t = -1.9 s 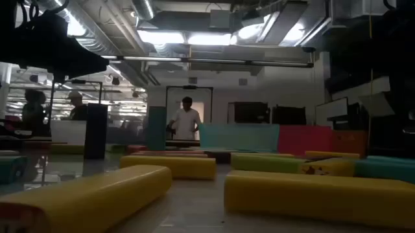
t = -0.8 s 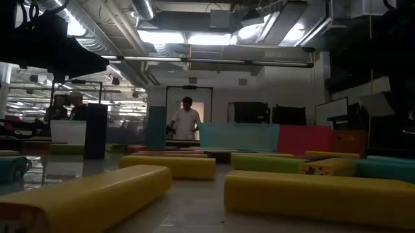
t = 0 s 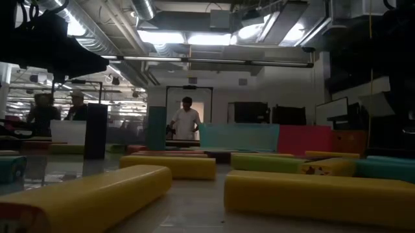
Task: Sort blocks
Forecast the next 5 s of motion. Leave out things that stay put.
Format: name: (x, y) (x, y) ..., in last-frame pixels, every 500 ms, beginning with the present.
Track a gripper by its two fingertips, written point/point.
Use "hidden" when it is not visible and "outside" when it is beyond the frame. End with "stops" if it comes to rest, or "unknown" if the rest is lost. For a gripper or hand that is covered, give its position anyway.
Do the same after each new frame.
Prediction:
dark navy block: (96, 131) (96, 131) (96, 131) (96, 131) (96, 131) (96, 131) (96, 131) (96, 131) (95, 131) (120, 102) (129, 91)
robot's left gripper: (106, 67)/(108, 63) (101, 51)/(94, 38) (100, 52)/(90, 40) (105, 76)/(95, 69) (112, 97)/(104, 93) (112, 98)/(106, 91) (118, 103)/(111, 91) (106, 119)/(98, 111) (104, 128)/(99, 125) (131, 91)/(130, 90) (140, 81)/(141, 81)
robot's right gripper: (350, 47)/(334, 60) (349, 47)/(333, 60) (348, 43)/(333, 58) (340, 48)/(329, 62) (340, 49)/(329, 63) (340, 49)/(329, 63) (340, 49)/(329, 63) (340, 50)/(329, 63) (340, 49)/(329, 63) (339, 41)/(328, 56) (328, 57)/(320, 70)

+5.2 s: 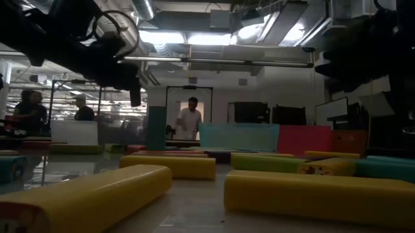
yellow block: (332, 156) (332, 156) (332, 156) (332, 156) (332, 156) (335, 148) (344, 126) (340, 120) (344, 122) hidden hidden
robot's left gripper: (138, 86)/(141, 87) (133, 90)/(139, 89) (140, 91)/(145, 90) (137, 98)/(143, 97) (139, 101)/(144, 101) (140, 102)/(145, 101) (142, 102)/(147, 101) (146, 104)/(151, 101) (152, 100)/(154, 98) (151, 83)/(149, 77) (133, 106)/(129, 102)
robot's right gripper: (324, 56)/(317, 69) (309, 64)/(303, 76) (304, 119)/(305, 126) (313, 147)/(315, 150) (325, 168)/(327, 166) (324, 145)/(325, 146) (332, 123)/(334, 123) (333, 121)/(337, 120) (334, 121)/(339, 119) (328, 121)/(337, 118) (326, 121)/(336, 119)

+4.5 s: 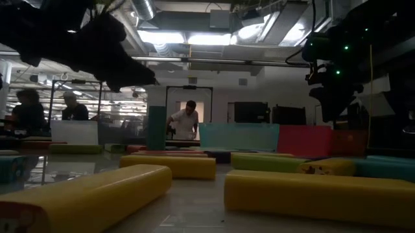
teal block: (156, 129) (156, 129) (156, 129) (164, 127) (172, 100) (153, 82) (115, 97) (76, 111) hidden hidden hidden
teal block: (249, 153) (249, 153) (249, 153) (249, 153) (249, 153) (249, 153) (249, 153) (249, 153) (249, 153) (249, 153) (241, 144)
robot's left gripper: (153, 82)/(151, 76) (133, 104)/(129, 99) (143, 125)/(139, 123) (166, 129)/(163, 129) (181, 92)/(181, 91) (139, 61)/(140, 61) (95, 91)/(98, 91) (81, 103)/(86, 104) (83, 108)/(93, 108) (86, 107)/(97, 107) (130, 87)/(136, 82)
robot's right gripper: (328, 121)/(337, 118) (326, 121)/(336, 119) (326, 121)/(335, 119) (324, 122)/(333, 120) (312, 117)/(320, 119) (307, 115)/(315, 118) (273, 82)/(275, 92) (264, 80)/(265, 86) (259, 127)/(262, 127) (265, 157)/(267, 154) (257, 150)/(258, 150)

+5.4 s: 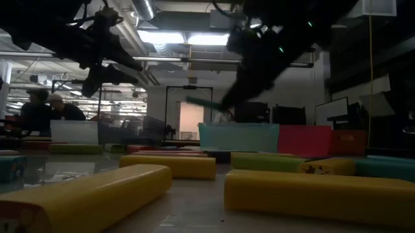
teal block: (207, 104) (197, 85) (187, 66) (182, 63) (180, 68) (178, 69) (179, 73) (168, 74) (132, 71) (93, 92) (77, 123)
robot's left gripper: (138, 82)/(142, 71) (154, 71)/(157, 58) (165, 63)/(167, 49) (165, 63)/(167, 49) (165, 71)/(167, 57) (171, 77)/(175, 64) (173, 71)/(174, 68) (166, 72)/(167, 70) (125, 64)/(127, 63) (87, 90)/(89, 90) (77, 97)/(83, 96)
robot's right gripper: (217, 102)/(218, 103) (195, 63)/(196, 64) (196, 64)/(197, 65) (197, 67)/(199, 67) (193, 77)/(195, 76) (190, 72)/(193, 72) (190, 72)/(192, 72) (194, 71)/(199, 74) (250, 94)/(249, 95) (280, 102)/(275, 106) (290, 108)/(276, 111)

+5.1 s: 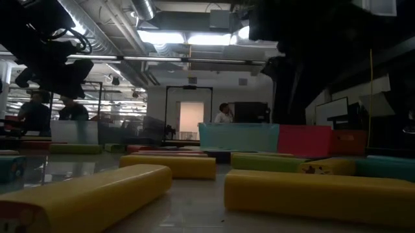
yellow block: (263, 159) (263, 159) (263, 159) (277, 117) (301, 104) (326, 116) hidden hidden hidden hidden hidden
robot's left gripper: (78, 97)/(85, 96) (85, 97)/(95, 95) (107, 89)/(113, 85) (111, 89)/(114, 83) (109, 85)/(109, 76) (138, 72)/(135, 63) (156, 84)/(152, 76) (194, 102)/(189, 98) (188, 136)/(187, 135) (172, 163)/(169, 164) (177, 162)/(175, 163)
robot's right gripper: (289, 118)/(274, 120) (271, 161)/(258, 156) (264, 164)/(259, 161) (282, 108)/(277, 106) (308, 95)/(306, 92) (336, 116)/(337, 113) (338, 125)/(340, 122) (329, 127)/(334, 122) (329, 127)/(335, 122) (329, 127)/(335, 122) (331, 125)/(336, 119)

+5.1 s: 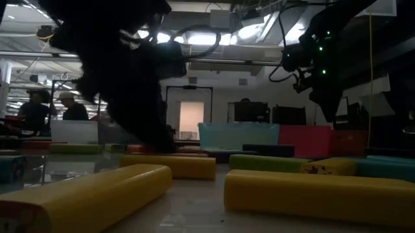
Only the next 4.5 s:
red block: (172, 152) (204, 117) hidden hidden hidden hidden hidden hidden hidden hidden
salmon pink block: (169, 159) (169, 159) (169, 159) (169, 159) (169, 159) (168, 156) (166, 151) (174, 142) (197, 129) (220, 117)
robot's left gripper: (181, 150)/(180, 150) (223, 91)/(225, 91) (221, 103)/(225, 103) (220, 107)/(226, 108) (204, 82)/(209, 81) (179, 73)/(182, 69) (158, 80)/(158, 74) (83, 85)/(78, 72) (2, 70)/outside outside
robot's right gripper: (332, 119)/(336, 114) (306, 106)/(310, 103) (276, 88)/(278, 89) (245, 52)/(243, 62) (205, 95)/(198, 104) (192, 153)/(186, 152) (177, 167)/(176, 163) (174, 124)/(173, 123) (199, 94)/(199, 92) (230, 106)/(232, 105)

